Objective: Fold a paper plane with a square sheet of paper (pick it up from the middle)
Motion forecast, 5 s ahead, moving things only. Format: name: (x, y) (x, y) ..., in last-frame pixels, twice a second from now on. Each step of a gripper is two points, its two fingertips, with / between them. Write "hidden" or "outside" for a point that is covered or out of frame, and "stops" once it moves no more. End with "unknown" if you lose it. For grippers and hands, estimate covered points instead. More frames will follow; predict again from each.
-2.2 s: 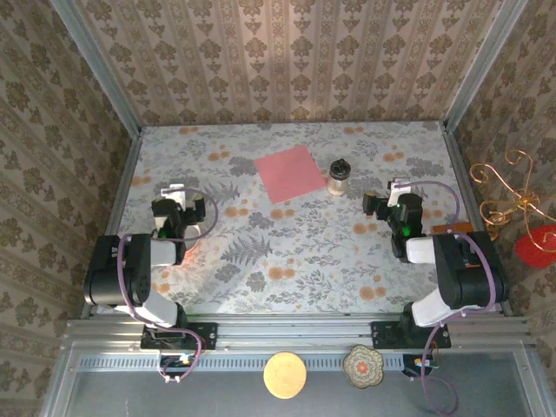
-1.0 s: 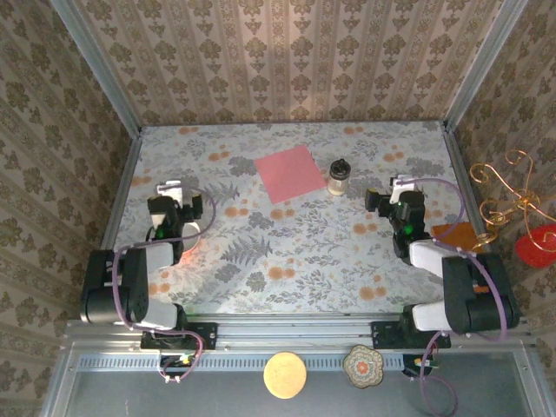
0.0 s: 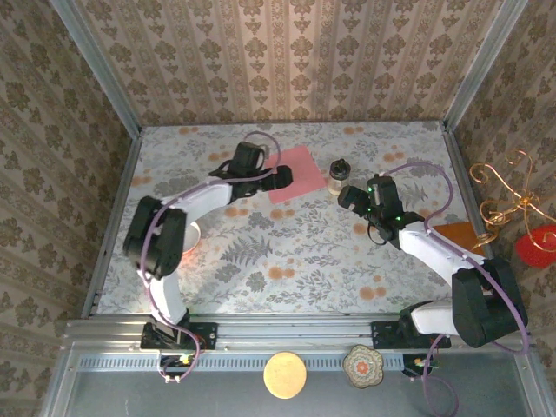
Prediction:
pink square paper sheet: (289, 174) (289, 174) (291, 179) (291, 204) (288, 235) (288, 235) (287, 235) (285, 235) (283, 234) stops
robot's left gripper: (263, 181)/(287, 176) (285, 181)/(302, 176) (286, 194)/(300, 190) (283, 241)/(294, 242) (266, 233)/(280, 231) (266, 234)/(282, 231) (272, 233)/(290, 229) (269, 235)/(287, 229) (263, 234)/(284, 225) stops
robot's right gripper: (347, 193)/(374, 205) (348, 194)/(374, 206) (347, 196)/(374, 208) (347, 207)/(372, 219) (319, 218)/(335, 223) (310, 229)/(319, 232) (311, 236)/(320, 239) (308, 236)/(316, 238) (298, 232)/(308, 235) (312, 232)/(321, 235) (307, 233)/(310, 234)

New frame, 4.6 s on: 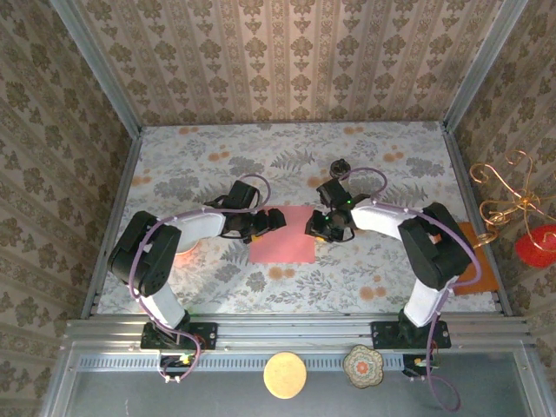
pink square paper sheet: (283, 234) (280, 232) (275, 231) (271, 230) (269, 222) (274, 211) (281, 201) (286, 195) (288, 198) (311, 197) (304, 214)
robot's left gripper: (262, 234)/(282, 225) (262, 234)/(282, 225) (261, 234)/(282, 225) (259, 236)/(278, 229) (262, 230)/(270, 227) (275, 201)/(281, 198) (283, 200)/(288, 197) (277, 198)/(281, 195) (275, 201)/(281, 196) (236, 210)/(252, 197) (236, 219)/(255, 205)
robot's right gripper: (310, 232)/(317, 235) (307, 233)/(310, 234) (293, 231)/(297, 232) (284, 232)/(288, 233) (307, 222)/(312, 226) (303, 196)/(313, 204) (292, 194)/(300, 202) (295, 191)/(299, 196) (299, 197)/(299, 198) (320, 188)/(321, 188) (293, 210)/(293, 210)

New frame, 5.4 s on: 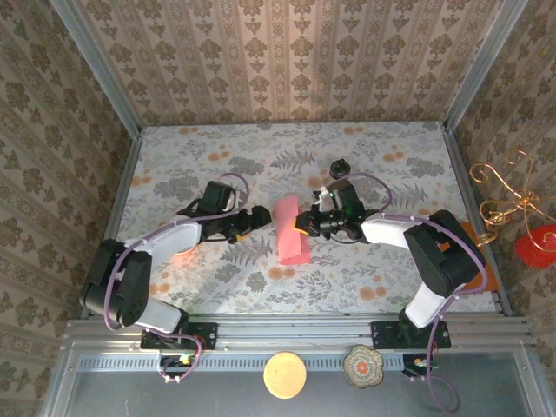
robot's left gripper: (250, 232)/(270, 221) (266, 237)/(284, 230) (277, 234)/(290, 229) (281, 235)/(291, 231) (282, 236)/(291, 234) stops
robot's right gripper: (293, 225)/(294, 225) (296, 229)/(297, 229) (302, 229)/(303, 229) (306, 227)/(307, 228) (308, 228)/(313, 231) (323, 222)/(328, 224) (322, 226)/(327, 228) (317, 230)/(322, 233) (313, 231)/(318, 233) (309, 229)/(313, 231) (308, 230)/(311, 231)

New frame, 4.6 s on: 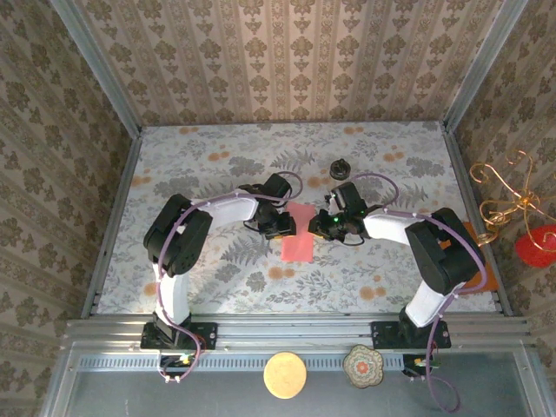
robot's left gripper: (281, 239)/(291, 237) (281, 239)/(291, 238) (281, 239)/(291, 238) (275, 232)/(288, 230) (291, 228)/(299, 226) (296, 233)/(300, 231) (292, 237)/(295, 236) (286, 238)/(289, 237) (271, 229)/(275, 228) (293, 230)/(296, 229) (263, 220)/(267, 218)

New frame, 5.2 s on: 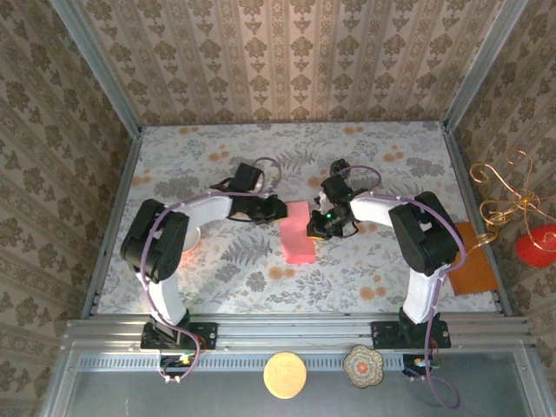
robot's left gripper: (285, 217)/(288, 216) (288, 220)/(291, 219) (270, 206)/(273, 205) (291, 217)/(294, 215) (268, 198)/(271, 197) (293, 234)/(296, 232) (294, 238)/(297, 237) (281, 248)/(284, 247) (294, 243)/(297, 243) (282, 261)/(285, 260) (294, 246)/(297, 245)

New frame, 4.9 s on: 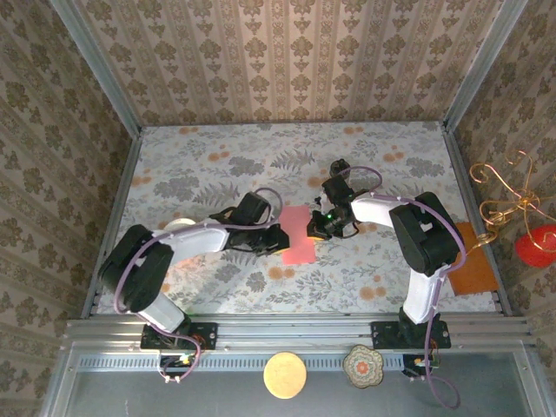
robot's left gripper: (287, 248)/(290, 247) (289, 261)/(291, 260) (270, 254)/(275, 252) (277, 230)/(289, 225) (286, 216)/(295, 212) (287, 225)/(295, 221) stops
robot's right gripper: (311, 239)/(313, 239) (311, 238)/(313, 239) (307, 233)/(312, 235) (324, 226)/(334, 231) (329, 231)/(339, 236) (328, 232)/(338, 237) (319, 247)/(329, 252) (313, 254)/(321, 258) (313, 255)/(320, 259) (309, 251)/(315, 254) (312, 252)/(313, 253)

